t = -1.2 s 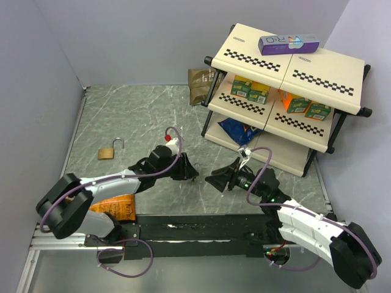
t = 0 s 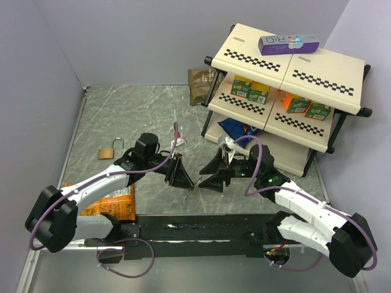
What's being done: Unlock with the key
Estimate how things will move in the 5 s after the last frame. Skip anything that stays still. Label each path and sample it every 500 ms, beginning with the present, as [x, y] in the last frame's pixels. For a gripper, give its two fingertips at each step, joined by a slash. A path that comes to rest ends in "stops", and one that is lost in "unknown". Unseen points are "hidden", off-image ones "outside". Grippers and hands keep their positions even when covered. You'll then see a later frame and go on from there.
small brass padlock with key: [194, 186] [193, 187] [192, 187] [191, 186] [192, 181] [191, 178] [184, 182] [166, 181] [150, 172] [137, 160] [133, 156]
robot's left gripper: [193, 186]/[194, 188] [193, 186]/[194, 189] [193, 187]/[193, 189] [192, 187]/[193, 190] [188, 179]/[192, 182] [185, 176]/[191, 179] [179, 180]/[186, 183] [160, 178]/[167, 178] [146, 168]/[153, 167] [133, 160]/[141, 159] [126, 155]/[134, 155]
robot's right gripper: [199, 185]/[199, 173] [198, 184]/[198, 175] [197, 182]/[197, 176] [197, 178]/[197, 177] [197, 173]/[198, 173] [197, 170]/[197, 170] [193, 172]/[200, 166] [199, 177]/[206, 169] stops

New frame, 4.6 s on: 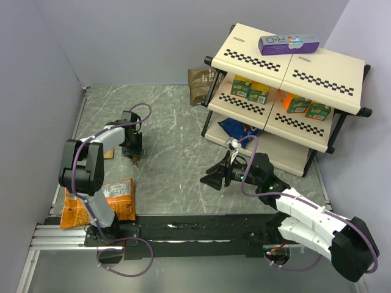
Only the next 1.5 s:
robot's left gripper: [131, 157]/[139, 157] [126, 155]/[134, 155] [122, 152]/[141, 151] [119, 129]/[140, 129]
robot's right gripper: [200, 179]/[206, 171] [200, 179]/[206, 171] [202, 179]/[209, 171] [210, 172]/[219, 167]

